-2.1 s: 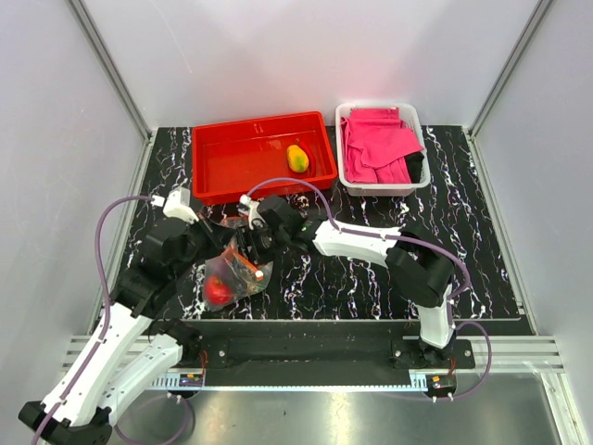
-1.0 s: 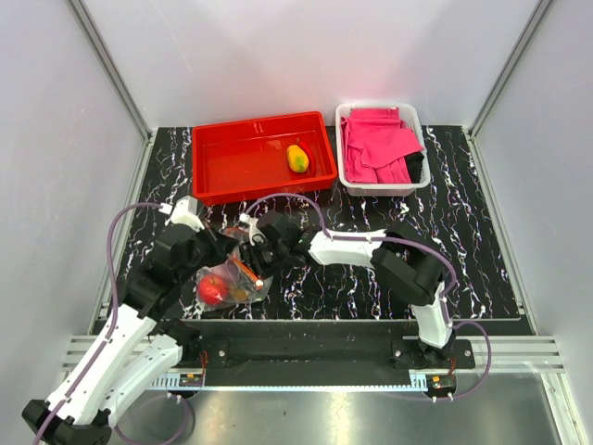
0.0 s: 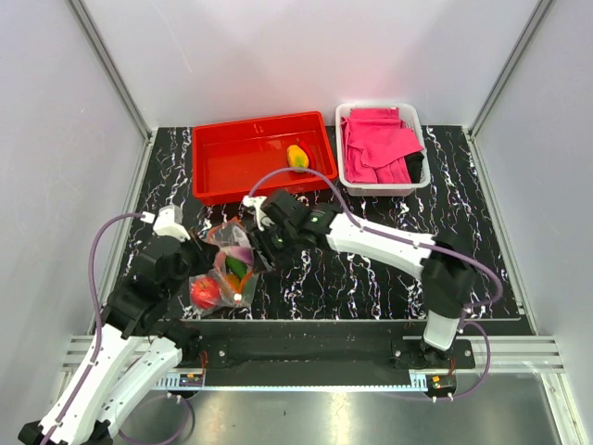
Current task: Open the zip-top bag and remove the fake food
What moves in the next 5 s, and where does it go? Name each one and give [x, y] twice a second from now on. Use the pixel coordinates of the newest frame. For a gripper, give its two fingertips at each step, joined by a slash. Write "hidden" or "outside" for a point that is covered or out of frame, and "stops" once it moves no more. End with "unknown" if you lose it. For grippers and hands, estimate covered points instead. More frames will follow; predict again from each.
clear zip-top bag with orange zipper: [223, 266] [217, 264] [211, 260] [207, 255] [215, 259] [220, 259] [223, 259] [226, 260] [230, 263] [231, 267] [231, 269]
purple toy eggplant: [235, 253] [253, 214] [240, 140] [227, 149] [215, 172] [208, 173] stops
green toy chili pepper: [235, 267] [228, 262] [223, 256] [222, 252] [230, 258] [235, 261] [238, 261] [241, 264] [245, 271] stops
brown toy kiwi: [233, 282] [226, 278] [220, 275] [218, 271] [225, 276] [229, 276] stops
red toy apple: [205, 292] [201, 291] [197, 289] [193, 283] [199, 286] [202, 285] stops
orange-pink toy peach: [214, 259] [207, 253] [201, 249] [200, 243] [209, 248] [214, 248] [218, 248] [220, 250] [222, 253] stops
robot's left gripper: [216, 247]/[216, 247] [199, 246]/[199, 246] [188, 238]/[188, 238] [181, 236]/[181, 236] [195, 238]/[195, 238] [209, 235]/[209, 235] [216, 234]/[216, 234] [224, 233]/[224, 233] [231, 236]/[231, 236] [233, 240]/[233, 240] [233, 243]/[233, 243]
robot's right gripper: [256, 270]/[267, 262] [278, 231]/[292, 224] [248, 158]/[262, 154] [231, 160]/[243, 157] [225, 172]/[248, 168] [245, 174]/[272, 172] [254, 254]/[268, 248] [239, 258]/[247, 255] [237, 266]/[245, 263] [241, 273]/[254, 268] [244, 276]/[255, 271]

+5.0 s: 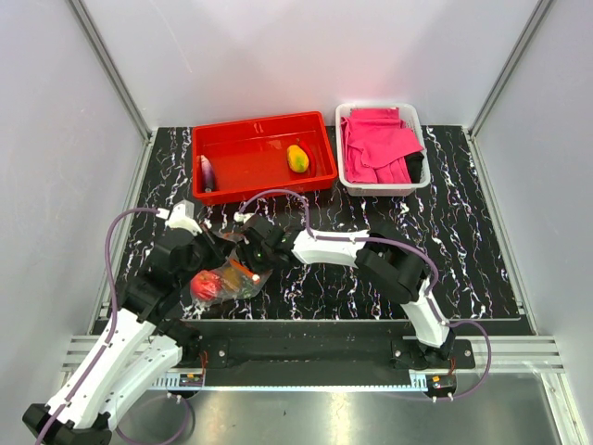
clear zip-top bag with orange zipper: [231, 269] [228, 270] [227, 266] [224, 261] [222, 258] [220, 257] [220, 258] [221, 257] [222, 257] [227, 257] [234, 257]
green toy chili pepper: [242, 272] [240, 272] [241, 271] [249, 263] [266, 263] [285, 222] [302, 156] [320, 157] stops
brown toy kiwi: [231, 277] [229, 276] [228, 274] [232, 270] [229, 268] [226, 267] [225, 268] [226, 268] [227, 269] [233, 269] [241, 271]
red toy apple: [206, 286] [205, 290] [205, 288] [205, 278] [203, 275] [201, 274] [200, 275] [200, 275] [201, 276] [206, 278] [216, 280]
orange-pink toy peach: [219, 256] [218, 256] [218, 250] [219, 245] [220, 245] [221, 245] [221, 246] [221, 246] [221, 245] [225, 246] [233, 250]
robot's left gripper: [233, 243]/[233, 243] [233, 244]/[233, 244] [236, 247]/[236, 247] [239, 252]/[239, 252] [225, 249]/[225, 249] [216, 247]/[216, 247] [215, 246]/[215, 246] [217, 243]/[217, 243] [222, 243]/[222, 243] [228, 243]/[228, 243] [235, 240]/[235, 240]
robot's right gripper: [243, 276]/[255, 270] [249, 275]/[250, 275] [238, 261]/[239, 260] [249, 250]/[250, 250] [272, 273]/[273, 273] [292, 218]/[293, 218] [310, 153]/[311, 153] [324, 151]/[328, 150] [310, 160]/[335, 152] [293, 205]/[314, 203] [252, 261]/[262, 257]

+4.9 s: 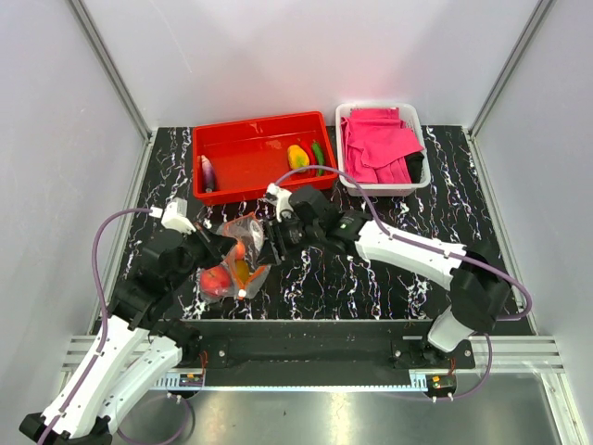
clear zip-top bag with orange zipper: [233, 257] [238, 260] [239, 265] [233, 268] [231, 268] [227, 267] [224, 267] [224, 264] [226, 263] [228, 262] [238, 261]
brown toy kiwi: [241, 271] [243, 273] [240, 274] [236, 275] [235, 274] [236, 263] [258, 233] [273, 155] [281, 162] [283, 167] [283, 167]
red toy apple: [215, 280] [219, 280] [218, 284] [214, 286] [211, 287] [207, 288] [205, 288] [205, 287] [207, 286] [210, 285] [219, 284]
orange-pink toy peach: [233, 249] [233, 252] [230, 256] [225, 258] [223, 258] [219, 258] [217, 257] [218, 257] [220, 257] [222, 257] [232, 255]
robot's left gripper: [235, 240]/[235, 240] [239, 238]/[239, 238] [248, 241]/[248, 241] [248, 247]/[248, 247] [246, 248]/[246, 248] [236, 251]/[236, 251] [225, 254]/[225, 254] [221, 249]/[221, 249] [228, 245]/[228, 245] [233, 242]/[233, 242] [240, 240]/[240, 240]
robot's right gripper: [257, 262]/[266, 258] [242, 263]/[250, 260] [239, 272]/[253, 267] [231, 278]/[248, 273] [236, 276]/[242, 274] [239, 270]/[245, 268] [262, 239]/[268, 237] [274, 162]/[281, 160] [277, 167]/[290, 165] [278, 178]/[302, 176] [268, 228]/[288, 223]

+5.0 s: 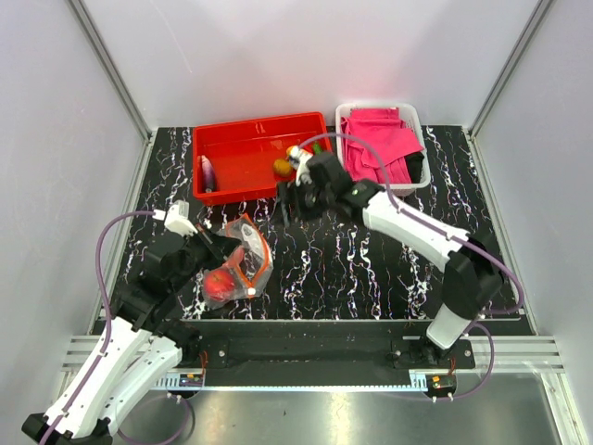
clear zip-top bag with orange zipper: [237, 261] [253, 261] [254, 265] [250, 267] [248, 265] [250, 267] [249, 273] stops
red toy apple: [219, 284] [237, 285] [239, 286] [237, 289] [235, 289] [245, 282] [245, 283] [241, 289] [235, 298] [233, 295] [235, 291]
orange-pink toy peach: [232, 255] [247, 255] [243, 259] [233, 261] [228, 262] [232, 258] [231, 262] [228, 267] stops
robot's left gripper: [239, 240]/[239, 240] [248, 239]/[248, 239] [253, 237]/[253, 237] [256, 239]/[256, 239] [259, 236]/[259, 236] [262, 226]/[262, 225] [255, 244]/[255, 244] [256, 247]/[256, 247] [254, 249]/[254, 249] [249, 251]/[249, 251] [258, 239]/[258, 239]
robot's right gripper: [270, 222]/[291, 218] [259, 248]/[267, 246] [247, 254]/[259, 251] [237, 254]/[255, 250] [240, 262]/[253, 260] [243, 271]/[260, 266] [241, 276]/[261, 272] [235, 283]/[256, 279] [234, 289]/[246, 286] [242, 280]/[248, 278] [249, 275]/[268, 273]

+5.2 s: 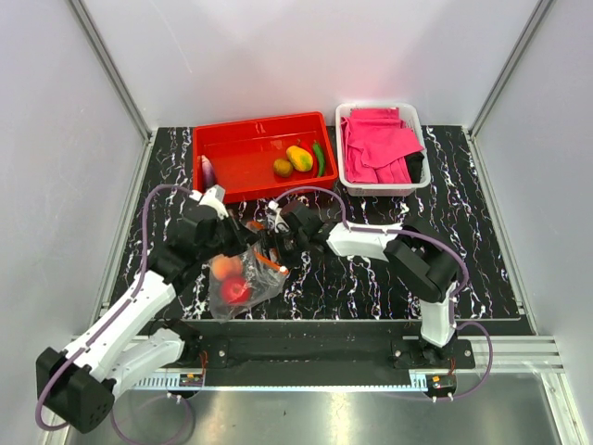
clear zip-top bag with orange zipper: [246, 273] [250, 256] [263, 260] [262, 262] [260, 263] [256, 264] [252, 264] [249, 265] stops
red toy apple: [235, 290] [244, 265] [262, 270] [262, 274] [259, 274] [256, 274] [257, 270] [265, 228] [265, 162] [252, 162] [238, 167]
orange-pink toy peach: [226, 267] [251, 242] [267, 240] [263, 239] [260, 240] [257, 240] [253, 241] [249, 243] stops
robot's left gripper: [261, 238]/[261, 238] [289, 219]/[289, 219] [275, 236]/[275, 236] [273, 246]/[273, 246] [273, 248]/[273, 248] [268, 253]/[268, 253] [256, 250]/[256, 250] [239, 255]/[239, 255] [237, 257]/[237, 257] [240, 257]/[240, 257] [243, 249]/[243, 249]
robot's right gripper: [252, 274]/[272, 271] [256, 269]/[273, 266] [272, 269]/[285, 269] [262, 261]/[275, 265] [254, 267]/[274, 272] [252, 271]/[268, 274] [256, 270]/[270, 272] [267, 255]/[282, 253] [260, 160]/[278, 157] [256, 158]/[277, 154] [272, 180]/[298, 180]

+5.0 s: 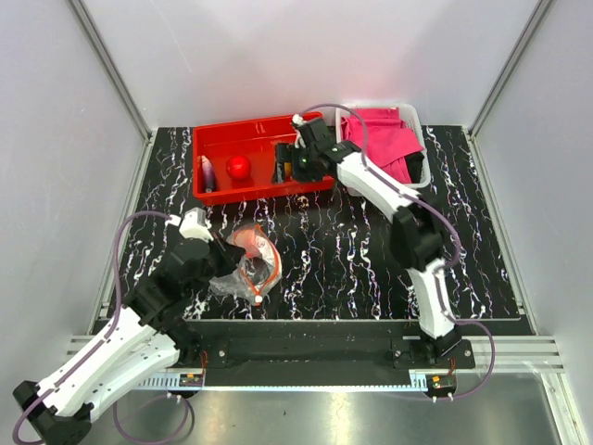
clear zip-top bag with orange zipper: [246, 263] [250, 261] [256, 261] [262, 263] [259, 270] [257, 273] [258, 272] [259, 271] [262, 272] [266, 272] [269, 267]
red toy apple: [238, 167] [226, 158] [229, 148] [233, 141] [243, 140] [249, 139] stops
orange-pink toy peach: [246, 243] [248, 245] [254, 243] [257, 247] [248, 267] [244, 279] [246, 280] [246, 281] [247, 280] [250, 274] [250, 270]
robot's left gripper: [243, 249]/[243, 249] [251, 243]/[251, 243] [259, 238]/[259, 238] [275, 241]/[275, 241] [277, 243]/[277, 243] [278, 244]/[278, 244] [263, 257]/[277, 253] [224, 288]/[237, 278] [236, 296]/[238, 294] [242, 287]/[245, 285] [250, 283]/[252, 282]
robot's right gripper: [272, 180]/[298, 180] [274, 241]/[286, 237] [258, 252]/[265, 250] [246, 249]/[257, 248] [239, 252]/[257, 249] [252, 269]/[272, 262] [251, 269]/[272, 262] [244, 258]/[265, 252] [248, 271]/[266, 265] [247, 275]/[264, 271] [246, 265]/[259, 263]

